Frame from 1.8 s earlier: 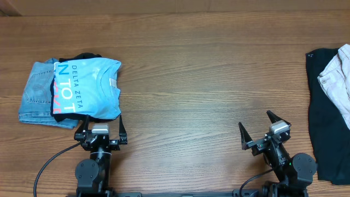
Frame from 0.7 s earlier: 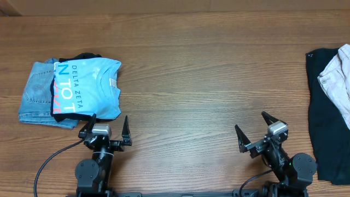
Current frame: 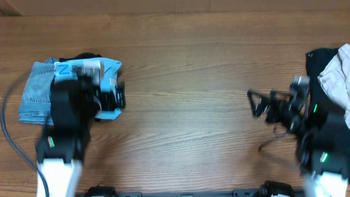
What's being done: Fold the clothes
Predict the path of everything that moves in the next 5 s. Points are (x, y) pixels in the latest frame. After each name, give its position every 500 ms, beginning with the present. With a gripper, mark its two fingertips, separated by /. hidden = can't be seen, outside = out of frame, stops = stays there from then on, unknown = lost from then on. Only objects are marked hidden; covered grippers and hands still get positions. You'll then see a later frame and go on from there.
beige shorts: (339, 82) (339, 82) (339, 82) (339, 82) (339, 83) (339, 84) (332, 87) (288, 92) (257, 95) (252, 93) (240, 94)
black garment: (331, 116) (331, 116) (331, 116) (331, 116) (331, 116) (331, 116) (331, 116) (310, 97) (292, 87) (286, 88) (272, 88)
robot's left gripper: (92, 83)/(123, 85) (101, 47)/(132, 49) (102, 48)/(132, 50) (105, 51)/(134, 52) (109, 57)/(137, 57) (110, 58)/(137, 58) (109, 55)/(137, 55) (103, 51)/(132, 51) (91, 47)/(124, 48) (158, 74)/(180, 85) (159, 97)/(160, 97)
robot's right gripper: (248, 95)/(270, 93) (292, 46)/(314, 61) (337, 49)/outside (337, 45)/outside (337, 56)/outside (349, 67)/(349, 67) (334, 31)/(334, 31) (229, 41)/(229, 41) (164, 80)/(175, 70) (259, 40)/(279, 49) (258, 39)/(278, 47)

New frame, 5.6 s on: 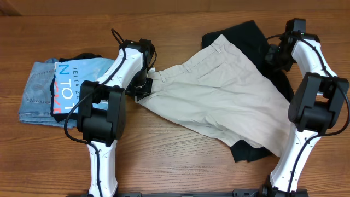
beige shorts: (221, 96) (220, 94) (217, 93) (215, 91) (214, 89) (187, 64) (180, 57) (181, 55) (191, 55) (191, 55) (197, 62)
black garment: (254, 89) (278, 94) (303, 100) (323, 105) (323, 105) (318, 104) stops
robot's left gripper: (136, 99)/(137, 100) (131, 98)/(131, 98) (138, 60)/(157, 63) (163, 35)/(182, 44) (189, 56)/(196, 61) (136, 42)/(136, 42) (120, 38)/(139, 38) (116, 29)/(133, 29) (97, 10)/(128, 12) (83, 22)/(119, 26) (83, 22)/(119, 26)
robot's right gripper: (270, 64)/(270, 64) outside (295, 38)/(305, 47) (258, 43)/(270, 50) (258, 44)/(270, 52) (263, 50)/(277, 57) (235, 73)/(248, 79) (252, 68)/(255, 69) (251, 72)/(265, 80) (253, 87)/(253, 87) (284, 87)/(285, 87)

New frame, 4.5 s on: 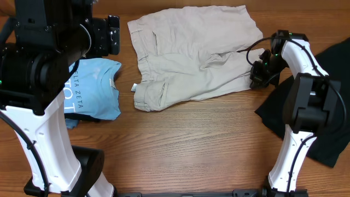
beige shorts: (191, 55) (197, 62) (197, 63) (197, 63) (193, 73) (189, 83) (186, 79) (184, 74) (181, 72) (184, 73) (209, 76)
robot's left gripper: (83, 22)/(119, 26) (83, 22)/(119, 26) (98, 82)/(126, 85) (144, 118)/(164, 120) (143, 131)/(144, 131) (129, 127)/(129, 127) (128, 110)/(129, 111) (107, 93)/(131, 93) (95, 68)/(126, 65) (95, 72)/(126, 69) (143, 71)/(155, 76)
robot's right gripper: (253, 87)/(253, 87) (284, 87)/(285, 87) (281, 84)/(282, 84) (277, 79)/(277, 79) (282, 84)/(282, 85) (295, 82)/(295, 82) (260, 37)/(260, 37) (226, 28)/(241, 31) (241, 59)/(257, 66) (246, 77)/(246, 77) (262, 85)/(284, 96)

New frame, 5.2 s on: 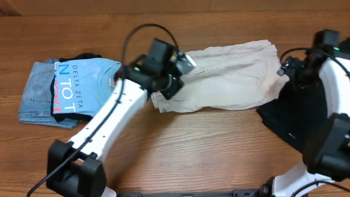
beige shorts: (219, 78) (213, 76) (213, 76) (203, 80) (196, 83) (199, 83) (205, 83) (207, 83) (207, 83) (213, 82) (185, 91)
robot's left gripper: (174, 81)/(174, 81) (160, 60)/(164, 62) (162, 74)/(171, 78) (155, 96)/(158, 98) (135, 78)/(153, 81) (136, 80)/(153, 80) (134, 82)/(159, 81) (133, 99)/(155, 94) (143, 92)/(162, 86) (157, 89)/(157, 89) (128, 81)/(130, 80)
robot's right gripper: (278, 75)/(297, 87) (255, 61)/(262, 65) (245, 76)/(245, 76) (296, 83)/(296, 83) (272, 66)/(278, 69) (217, 73)/(217, 73) (263, 82)/(263, 82) (265, 83)/(265, 83) (265, 83)/(265, 83) (270, 84)/(270, 84) (291, 61)/(291, 61)

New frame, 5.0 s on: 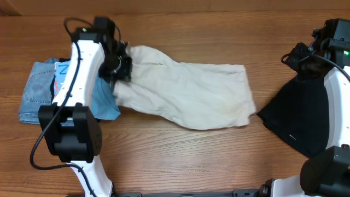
beige shorts: (185, 91) (187, 86) (203, 93) (203, 93) (202, 94) (210, 96) (217, 98) (219, 100) (222, 102) (225, 104) (182, 92)
robot's left gripper: (128, 81)/(130, 80) (170, 66)/(171, 67) (211, 94)/(224, 101) (179, 67)/(200, 74) (173, 87)/(180, 89) (173, 91)/(178, 93) (185, 72)/(188, 73) (181, 76)/(189, 78) (176, 101)/(190, 101) (196, 92)/(213, 93) (212, 99)/(213, 99)
robot's right gripper: (291, 61)/(291, 61) (287, 62)/(287, 62) (285, 64)/(285, 64) (258, 70)/(261, 71) (220, 109)/(220, 109) (232, 105)/(232, 105) (220, 88)/(220, 88) (239, 99)/(239, 99) (230, 107)/(230, 107) stops

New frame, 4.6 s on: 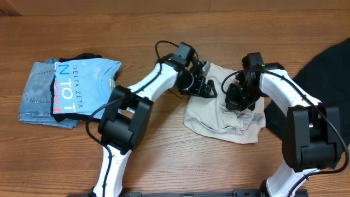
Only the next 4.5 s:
beige shorts: (225, 105) (171, 89) (117, 73) (86, 84) (86, 88) stops
robot's left gripper: (200, 94)/(217, 96) (208, 101)/(209, 101) (122, 64)/(123, 64) (24, 87)/(52, 73) (73, 67)/(73, 67) (77, 81)/(77, 81) (82, 46)/(101, 46) (74, 83)/(111, 80) (83, 80)/(117, 76) (54, 55)/(94, 48)
robot's right gripper: (228, 108)/(228, 108) (232, 109)/(232, 109) (242, 100)/(242, 100) (242, 101)/(242, 101) (242, 100)/(242, 100) (242, 101)/(242, 101) (261, 74)/(276, 75) (273, 121)/(311, 112) (268, 131)/(303, 125) (254, 123)/(285, 115)

